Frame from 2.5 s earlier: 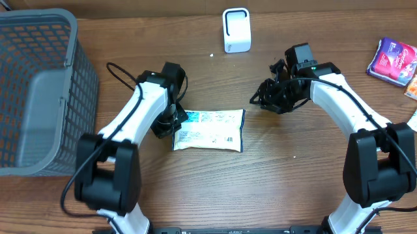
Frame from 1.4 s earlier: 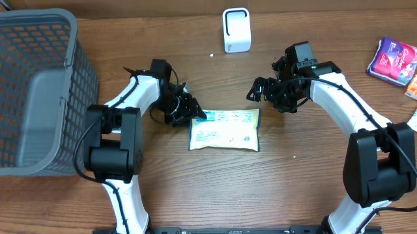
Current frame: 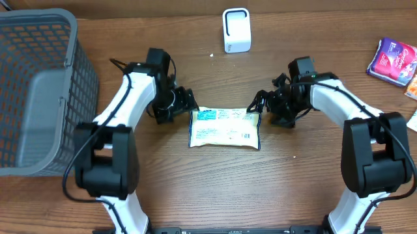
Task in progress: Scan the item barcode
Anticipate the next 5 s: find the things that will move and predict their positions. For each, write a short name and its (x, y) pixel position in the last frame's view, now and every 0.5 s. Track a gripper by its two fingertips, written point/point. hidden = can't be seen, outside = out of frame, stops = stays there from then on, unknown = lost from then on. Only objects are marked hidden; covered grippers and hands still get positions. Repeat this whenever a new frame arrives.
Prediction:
yellow snack packet: (225, 127) (216, 127) (217, 127) (217, 124) (239, 108) (285, 94) (318, 116) (311, 119) (287, 119) (283, 120) (264, 125)
robot's left gripper: (174, 119)/(196, 108) (189, 127)/(203, 120) (200, 125)/(205, 122) (201, 125)/(205, 122) (205, 121)/(210, 119) (193, 111)/(217, 102) (192, 112)/(216, 104) stops
robot's right gripper: (248, 111)/(270, 121) (227, 120)/(244, 134) (225, 122)/(237, 131) (227, 120)/(231, 123) (238, 113)/(240, 114) (306, 84)/(308, 84) (325, 101)/(327, 101) (294, 107)/(307, 104) (254, 96)/(288, 96) (291, 103)/(295, 105) (253, 121)/(258, 123)

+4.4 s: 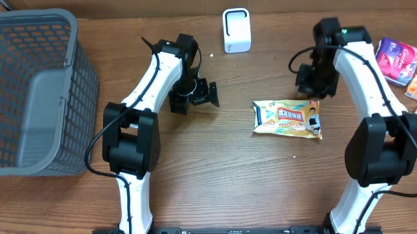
yellow snack packet: (287, 119) (265, 125) (257, 126) (257, 126) (252, 132) (247, 131) (244, 130) (244, 129) (244, 129) (244, 127) (242, 115)
robot's left gripper: (189, 113)/(216, 105) (188, 113)/(216, 105) (211, 110)/(229, 106) (253, 117)/(253, 117) (222, 130)/(222, 130) (215, 113)/(215, 113) (218, 140)/(218, 140) (189, 115)/(194, 113) (193, 100)/(221, 91) (219, 117)/(228, 115) (211, 104)/(211, 104)
robot's right gripper: (299, 96)/(306, 98) (260, 121)/(264, 122) (255, 93)/(266, 97) (281, 96)/(290, 101) (279, 127)/(284, 129) (285, 110)/(292, 113) (263, 143)/(268, 144) (274, 101)/(302, 110) (271, 87)/(300, 96) (271, 87)/(300, 96) (269, 83)/(297, 92)

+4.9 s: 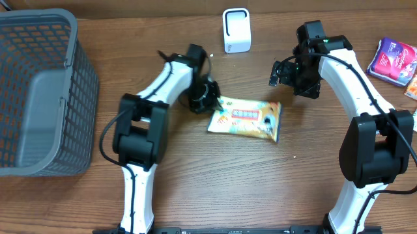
yellow snack packet: (245, 118) (228, 103) (233, 97) (238, 95) (238, 95) (237, 96) (237, 95) (239, 92) (240, 93) (241, 90) (252, 82)
robot's left gripper: (219, 110)/(219, 110) (193, 106)/(203, 95) (198, 107)/(204, 104) (241, 136)/(241, 136) (184, 99)/(211, 86) (163, 98)/(190, 84) stops
robot's right gripper: (271, 84)/(299, 93) (247, 83)/(274, 81) (239, 79)/(265, 88) (257, 81)/(283, 93) (251, 63)/(275, 75) (225, 81)/(250, 91) (233, 89)/(253, 98) (248, 91)/(249, 91) (232, 84)/(260, 91) (241, 91)/(243, 92) (252, 84)/(253, 84)

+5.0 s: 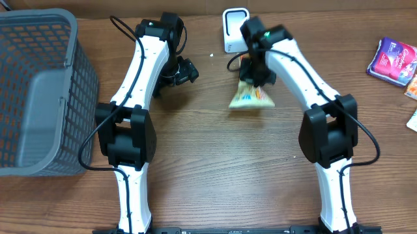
yellow snack packet: (252, 82) (242, 47) (251, 23) (292, 14) (365, 52) (411, 72) (414, 68) hidden hidden hidden (414, 68)
robot's right gripper: (252, 84)/(253, 84) (238, 17)/(238, 17) (237, 16)/(237, 16) (314, 1)/(315, 1) outside outside outside (338, 63)/(371, 83) (319, 104)/(357, 116) (307, 127)/(345, 130) (302, 124)/(339, 111)

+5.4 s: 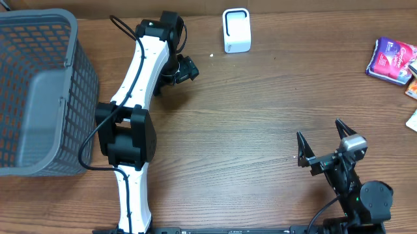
robot's left gripper: (164, 94)/(190, 80) (163, 94)/(190, 80) (164, 94)/(190, 80) (164, 94)/(190, 80) (164, 94)/(190, 80) (170, 100)/(196, 85) (192, 77)/(224, 79) (164, 107)/(198, 116) (156, 123)/(189, 130) (146, 129)/(179, 138) (121, 133)/(157, 135)
robot's right gripper: (299, 132)/(335, 120) (309, 132)/(347, 124) (305, 134)/(340, 128) stops

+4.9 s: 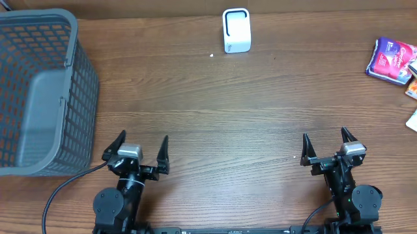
robot's left gripper: (127, 132)/(163, 136) (114, 133)/(149, 131) (115, 140)/(149, 136) stops

